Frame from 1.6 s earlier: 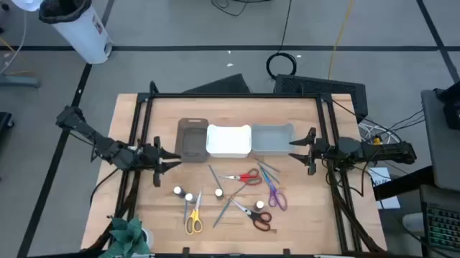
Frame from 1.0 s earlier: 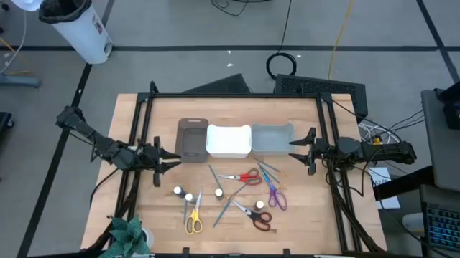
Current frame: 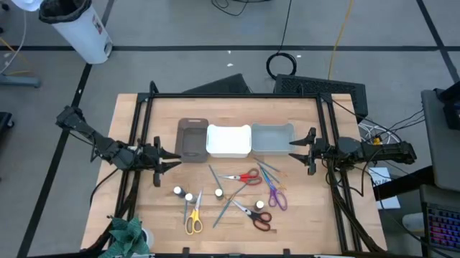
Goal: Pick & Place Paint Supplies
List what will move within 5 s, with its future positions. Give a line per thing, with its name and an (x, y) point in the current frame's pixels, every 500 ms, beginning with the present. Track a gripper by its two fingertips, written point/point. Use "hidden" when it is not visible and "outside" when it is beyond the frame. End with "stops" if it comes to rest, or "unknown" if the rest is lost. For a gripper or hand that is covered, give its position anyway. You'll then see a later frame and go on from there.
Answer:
robot's right gripper: (290, 153)/(290, 143) (290, 153)/(290, 143) (290, 153)/(290, 143) (290, 153)/(290, 143) (290, 153)/(290, 143) (290, 153)/(290, 143) (290, 153)/(290, 143) (291, 151)/(291, 142) (288, 152)/(288, 144) (281, 175)/(282, 164) (287, 177)/(290, 168)

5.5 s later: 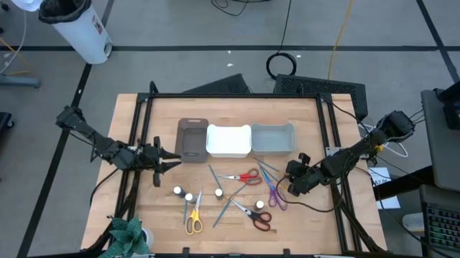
grey-blue paintbrush: (271, 167) (271, 168) (270, 171) (267, 175) (261, 182) (258, 180) (256, 177) (253, 176) (249, 174) (242, 169) (241, 168)
robot's left gripper: (182, 157)/(182, 163) (182, 157)/(182, 163) (182, 157)/(182, 163) (182, 157)/(182, 163) (182, 157)/(182, 163) (182, 157)/(182, 163) (182, 157)/(182, 163) (182, 157)/(182, 163) (182, 157)/(182, 163) (180, 151)/(179, 157) (186, 137)/(187, 142)
robot's right gripper: (293, 174)/(294, 171) (293, 174)/(293, 174) (287, 179)/(287, 179) (284, 181)/(284, 181) (279, 187)/(279, 187) (274, 182)/(274, 182) (273, 180)/(273, 180) (271, 178)/(271, 178) (269, 177)/(269, 177) (257, 168)/(257, 168) (256, 168)/(256, 168)

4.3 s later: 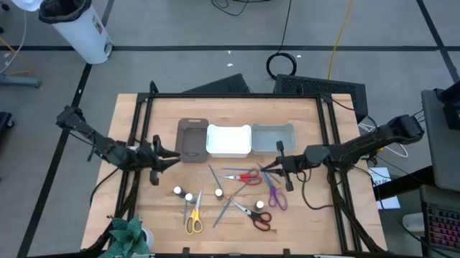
grey-blue paintbrush: (243, 169) (241, 168) (240, 167) (239, 166) (239, 167) (231, 155) (215, 147) (197, 140) (198, 141) hidden hidden
robot's left gripper: (181, 155)/(181, 160) (180, 140)/(181, 145) (205, 143)/(207, 155) (226, 155)/(228, 170) (228, 165)/(228, 169) (222, 156)/(222, 156) (188, 138)/(188, 139) (186, 137)/(187, 138) (183, 135)/(192, 140) (192, 138)/(202, 148) (194, 139)/(203, 147)
robot's right gripper: (260, 170)/(260, 170) (256, 168)/(256, 168) (256, 168)/(256, 168) (256, 168)/(256, 168) (256, 168)/(256, 168) (258, 164)/(258, 161) (266, 165)/(265, 157) (265, 163)/(265, 156) (266, 164)/(265, 156) (270, 171)/(270, 162) (284, 187)/(285, 179)

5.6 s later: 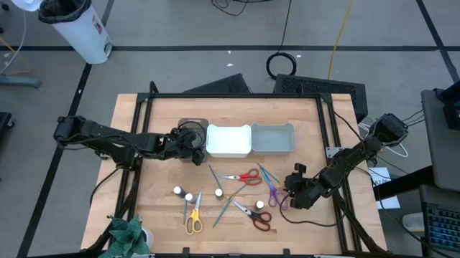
grey-blue paintbrush: (272, 176) (272, 178) (271, 177) (267, 172) (264, 167) (262, 165) (261, 163) (263, 161) stops
robot's left gripper: (197, 138)/(206, 146) (197, 138)/(206, 146) (197, 138)/(206, 146) (200, 137)/(208, 146) (202, 137)/(210, 145) (202, 137)/(210, 145) (202, 137)/(210, 145) (205, 136)/(213, 145) (206, 136)/(213, 145) (206, 136)/(214, 145) (214, 142)/(219, 153)
robot's right gripper: (286, 186)/(287, 180) (290, 181)/(290, 181) (287, 179)/(287, 179) (282, 177)/(282, 177) (277, 170)/(277, 170) (272, 164)/(272, 164) stops

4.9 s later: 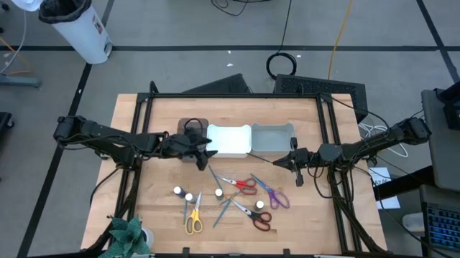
grey-blue paintbrush: (264, 159) (264, 159) (264, 159) (264, 160) (259, 162) (253, 164) (251, 165) (251, 165) (251, 165) (251, 166) (242, 155)
robot's left gripper: (213, 141)/(218, 151) (215, 144)/(219, 156) (215, 145)/(219, 156) (220, 151)/(222, 164) (234, 151)/(235, 165) (239, 153)/(241, 167) (241, 156)/(242, 170) (240, 159)/(241, 167) (241, 163)/(241, 164) (241, 163)/(241, 164) (233, 156)/(233, 156)
robot's right gripper: (273, 162)/(273, 162) (273, 162)/(273, 162) (273, 162)/(273, 162) (273, 162)/(273, 162) (270, 165)/(270, 165) (265, 167)/(265, 167) (264, 168)/(264, 168) (264, 168)/(264, 168) (264, 168)/(264, 168) (264, 167)/(264, 165) (275, 167)/(274, 157)

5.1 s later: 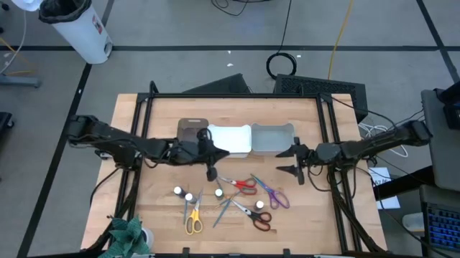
grey-blue paintbrush: (239, 153) (213, 140) (188, 135) (184, 140) (186, 141) hidden hidden hidden hidden hidden (187, 143)
robot's left gripper: (229, 153)/(229, 153) (211, 142)/(211, 142) (188, 132)/(188, 132) (183, 139)/(184, 139) (182, 139)/(186, 141) (180, 136)/(190, 142) (190, 135)/(201, 142) (198, 135)/(207, 143) (209, 137)/(217, 147) (213, 139)/(220, 150) (218, 144)/(223, 156)

